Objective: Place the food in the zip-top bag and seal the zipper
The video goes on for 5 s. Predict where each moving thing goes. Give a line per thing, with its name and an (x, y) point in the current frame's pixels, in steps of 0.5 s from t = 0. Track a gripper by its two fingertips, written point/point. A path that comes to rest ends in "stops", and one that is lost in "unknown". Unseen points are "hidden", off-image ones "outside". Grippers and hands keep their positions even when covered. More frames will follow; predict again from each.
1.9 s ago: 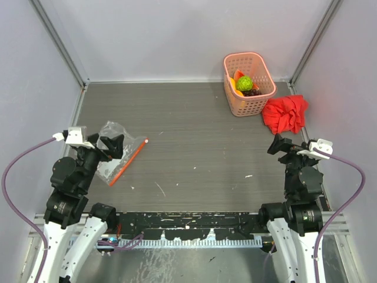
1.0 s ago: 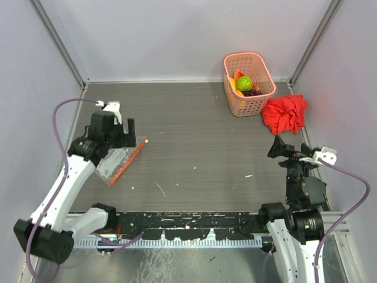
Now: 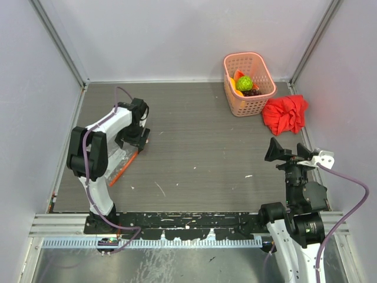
clear zip-top bag with orange zipper: (120, 153) (120, 154) (129, 154) (151, 148) (172, 141) (187, 133) (189, 134) (188, 136) (185, 136) (179, 137) (179, 137)
robot's left gripper: (122, 148)/(138, 152) (132, 151)/(133, 151) (146, 144)/(147, 144) (167, 135)/(167, 135) (182, 129)/(182, 129) (185, 123)/(185, 124) (187, 125)/(187, 126) (187, 129)/(189, 129) (181, 133)/(186, 133) (176, 138)/(183, 138) (175, 138)/(177, 138)
robot's right gripper: (273, 137)/(298, 142) (270, 138)/(294, 141) (255, 137)/(278, 137) (229, 135)/(245, 131) (205, 142)/(215, 136) (197, 143)/(203, 139) (191, 146)/(195, 144) (191, 146)/(191, 146) (187, 146)/(187, 145) stops

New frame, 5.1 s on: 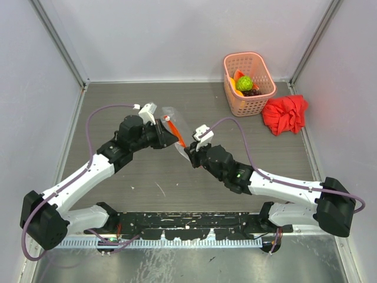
clear zip-top bag with orange zipper: (180, 137) (185, 140) (185, 143) (185, 144) (185, 144) (183, 146) (185, 144) (183, 140) stops
robot's left gripper: (176, 138)/(177, 138) (180, 140)/(180, 140) (181, 142)/(182, 142) (181, 144)/(181, 144) (181, 145)/(181, 145) (181, 144)/(181, 144) (170, 144)/(176, 145) (166, 145)/(177, 144) (166, 145)/(178, 142) (164, 146)/(171, 145) (166, 148)/(172, 147)

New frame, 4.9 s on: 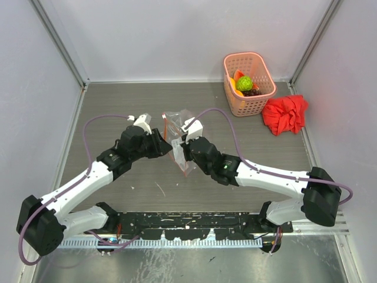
clear zip-top bag with orange zipper: (181, 141) (180, 142) (164, 139) (158, 141) (158, 144) (158, 143) (156, 142) (153, 143) (151, 144) (152, 145) (154, 143)
robot's left gripper: (165, 148)/(171, 147) (171, 145)/(173, 145) (155, 136)/(156, 136) (142, 140)/(143, 140) (152, 146)/(153, 146) (155, 144)/(156, 144) (153, 141)/(154, 141) stops
robot's right gripper: (183, 142)/(183, 142) (182, 143)/(182, 143) (177, 141)/(178, 141) (168, 139)/(168, 139) (168, 144)/(176, 142) (171, 133)/(179, 132) (176, 139)/(177, 138) (167, 141)/(176, 139) (163, 141)/(174, 138) (160, 140)/(172, 138) (166, 140)/(170, 139)

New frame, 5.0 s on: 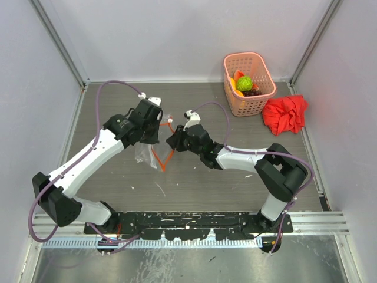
clear zip-top bag with orange zipper: (154, 143) (156, 142) (157, 141) (147, 141) (146, 147) stops
pink plastic basket: (249, 84) (249, 84) (249, 84) (249, 84) (249, 84) (249, 84) (249, 84) (249, 84) (246, 90) (237, 110) (235, 116)
watermelon slice: (245, 80) (245, 80) (245, 80) (245, 80) (245, 80) hidden hidden hidden hidden hidden (230, 111)
robot's left gripper: (154, 139)/(155, 139) (152, 138)/(159, 139) (152, 139)/(157, 140) (140, 128)/(141, 128) (145, 141)/(146, 141) (145, 141)/(146, 142) (144, 141)/(145, 141) (143, 141)/(144, 141) (143, 141)/(144, 141) (144, 142)/(145, 142) (146, 142)/(148, 143)
robot's right gripper: (168, 140)/(170, 140) (169, 140)/(170, 140) (169, 140)/(169, 140) (165, 141)/(165, 141) (163, 144)/(169, 144) (175, 135)/(191, 133) (209, 93)/(230, 91) (220, 92)/(239, 90) (218, 108)/(236, 105) (211, 133)/(229, 128) (209, 135)/(227, 129)

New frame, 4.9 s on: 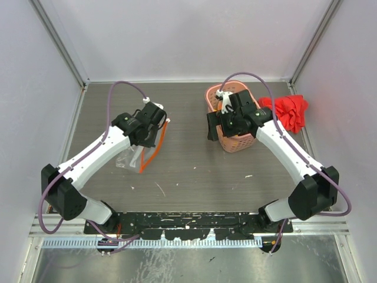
clear zip-top bag with orange zipper: (143, 147) (143, 147) (143, 147) (144, 147) (145, 146) (148, 147) (155, 148) (167, 148) (172, 150) (160, 155) (157, 155)
bumpy green fruit: hidden hidden (232, 116) (232, 116) (234, 111) (218, 114) (198, 119) (186, 126) (178, 133) (177, 144) (176, 146)
robot's left gripper: (146, 143)/(147, 143) (147, 142)/(148, 142) (146, 142)/(147, 142) (146, 142)/(147, 142) (148, 142)/(149, 142) (150, 143)/(150, 143) (159, 143)/(159, 144) (171, 141)/(172, 141) (171, 145)/(172, 145) stops
robot's right gripper: (209, 138)/(227, 132) (227, 113)/(248, 111) (224, 111)/(244, 110) (223, 117)/(240, 116) (226, 113)/(243, 111) (214, 108)/(233, 104) (185, 128)/(199, 119) (176, 129)/(186, 118) (170, 135)/(180, 127) (169, 147)/(180, 140) (167, 153)/(176, 143)

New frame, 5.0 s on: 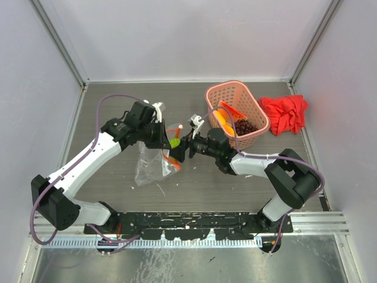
clear zip-top bag with orange zipper: (157, 156) (153, 150) (151, 148) (154, 149) (160, 148) (164, 146) (166, 144) (168, 142) (169, 141) (171, 140) (172, 140)
bumpy green fruit: (176, 146) (177, 142) (179, 139) (182, 134) (194, 126) (210, 122) (224, 123) (237, 125) hidden (231, 116) (231, 116)
robot's right gripper: (167, 152)/(176, 143) (162, 156)/(170, 141) (167, 145)/(177, 135) (171, 136)/(183, 132) (183, 129)/(198, 124) (215, 110)/(234, 109) (230, 120)/(249, 121) (230, 124)/(250, 124) (221, 120)/(241, 121) (191, 129)/(201, 128) (179, 130)/(185, 129)

